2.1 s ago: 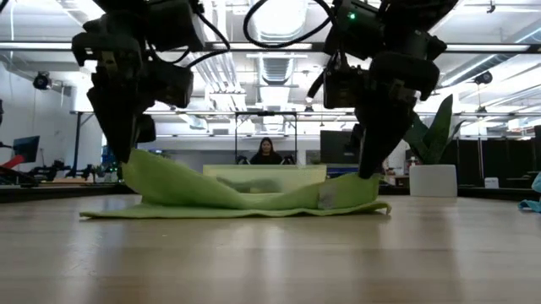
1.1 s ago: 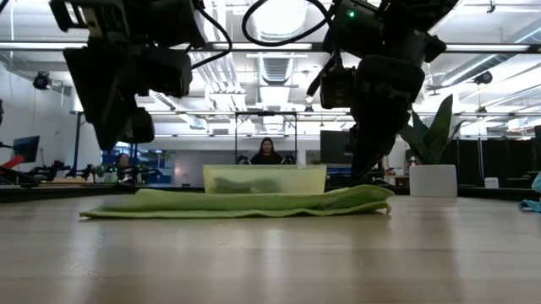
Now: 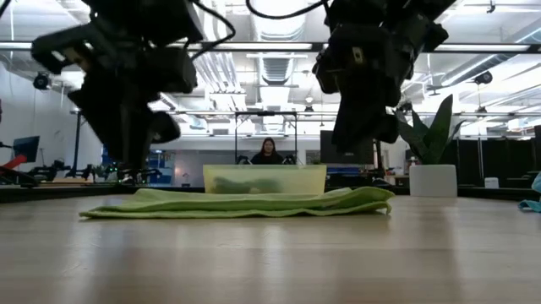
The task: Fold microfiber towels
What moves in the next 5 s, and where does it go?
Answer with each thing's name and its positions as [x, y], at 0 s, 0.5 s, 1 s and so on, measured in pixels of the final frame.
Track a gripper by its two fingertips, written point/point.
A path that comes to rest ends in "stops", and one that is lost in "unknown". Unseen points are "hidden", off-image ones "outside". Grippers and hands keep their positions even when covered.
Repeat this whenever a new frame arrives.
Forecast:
robot's left gripper: [135, 169]/[121, 161] [146, 186]/[135, 178] [152, 174]/[143, 168] [159, 167]/[149, 158] [187, 155]/[179, 146] [174, 198]/[167, 192] [190, 189]/[183, 185] [195, 193]/[188, 192] [196, 198]/[188, 197] [194, 208]/[185, 209] [193, 211]/[186, 210]
robot's right gripper: [335, 147]/[338, 154] [336, 132]/[342, 141] [319, 128]/[327, 137] [280, 70]/[287, 82] [293, 39]/[299, 48] [292, 39]/[297, 46] [293, 45]/[299, 51] stops

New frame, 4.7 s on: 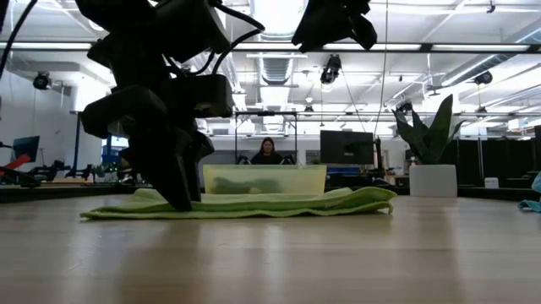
green microfiber towel: [245, 204] [245, 204] [238, 205] [235, 203] [233, 201] stops
robot's left gripper: [193, 211]/[185, 211] [192, 210]/[187, 210] [189, 206]/[189, 206] [193, 195]/[193, 195] [199, 183]/[199, 183] stops
robot's right gripper: [293, 45]/[299, 51] [293, 45]/[299, 51] [293, 45]/[299, 51] [310, 61]/[315, 66] [331, 80]/[336, 84] [391, 144]/[396, 146] [396, 151]/[402, 155] [393, 150]/[399, 154] [355, 102]/[361, 110] [312, 12]/[314, 23] [309, 13]/[311, 23]

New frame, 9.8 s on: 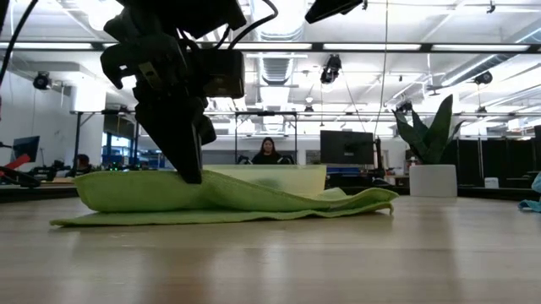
robot's left gripper: [195, 182]/[195, 182] [194, 182]/[194, 182] [194, 182]/[194, 182] [195, 178]/[195, 178] [200, 169]/[200, 169] stops

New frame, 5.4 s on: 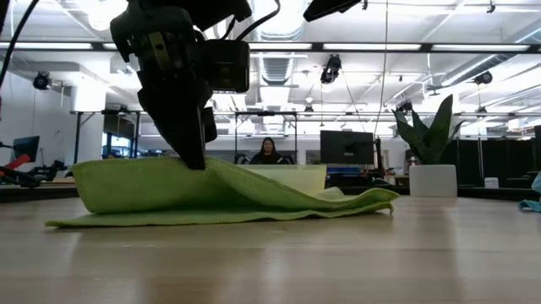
green microfiber towel: [218, 196] [216, 195] [223, 205] stops
robot's left gripper: [197, 168]/[197, 168] [198, 166]/[197, 166] [199, 167]/[197, 163] [160, 177]/[152, 169] [152, 141]/[146, 133] [165, 135]/[161, 126] [143, 173]/[138, 169] [165, 185]/[160, 180] [119, 224]/[112, 223] [139, 202]/[134, 198] [204, 150]/[203, 140]
robot's right gripper: [309, 16]/[305, 20] [302, 16]/[299, 19] [299, 14]/[296, 17] [289, 2]/[286, 4] outside outside/[280, 3] [288, 110]/[294, 120] [327, 200]/[329, 204] [341, 214]/[343, 216] [302, 172]/[305, 177] [300, 179]/[302, 180]

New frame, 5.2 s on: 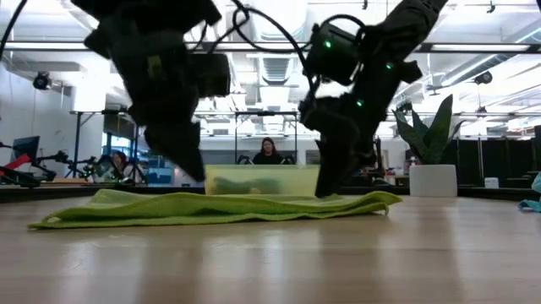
green microfiber towel: [221, 209] [229, 208] [233, 208] [234, 208] [234, 208] [234, 208] [234, 208] [236, 206] [253, 202] [260, 193] [267, 183]
robot's left gripper: [199, 177]/[198, 169] [199, 195]/[197, 184] [176, 209]/[170, 198] [176, 184]/[172, 173] [168, 162]/[167, 155] [164, 126]/[163, 116] [166, 113]/[165, 102] [164, 107]/[164, 96] [160, 96]/[159, 85] [174, 82]/[174, 74] [176, 87]/[177, 79]
robot's right gripper: [318, 198]/[321, 198] [329, 207]/[333, 207] [332, 207]/[336, 208] [310, 146]/[315, 150] [361, 188]/[375, 199] [366, 210]/[379, 223] [352, 208]/[365, 222] [333, 212]/[339, 218] [350, 186]/[350, 186] [317, 131]/[317, 131] [277, 149]/[277, 149]

